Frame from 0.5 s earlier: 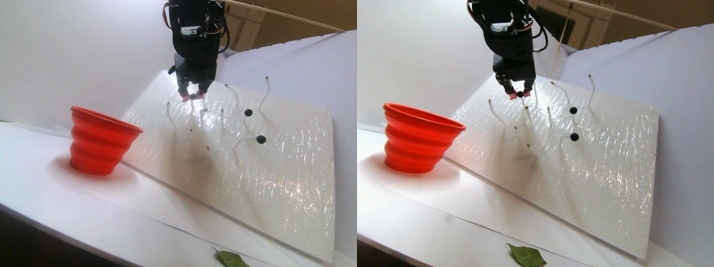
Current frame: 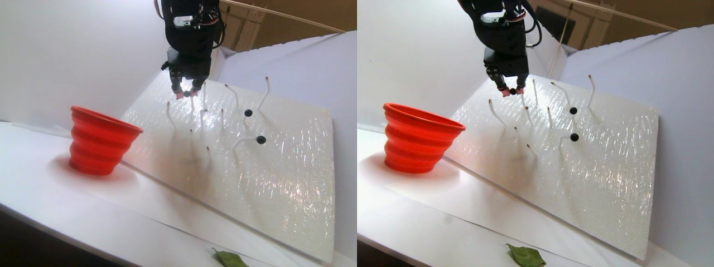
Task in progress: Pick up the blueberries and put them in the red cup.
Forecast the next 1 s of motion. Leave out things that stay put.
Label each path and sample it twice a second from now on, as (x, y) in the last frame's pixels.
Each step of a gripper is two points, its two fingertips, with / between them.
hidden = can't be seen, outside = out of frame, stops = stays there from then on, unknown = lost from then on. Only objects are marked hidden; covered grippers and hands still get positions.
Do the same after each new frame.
blueberry: (187, 93) (175, 90) (164, 88)
black gripper with pink tips: (181, 95)/(194, 93) (168, 92)/(182, 90) (156, 90)/(171, 88)

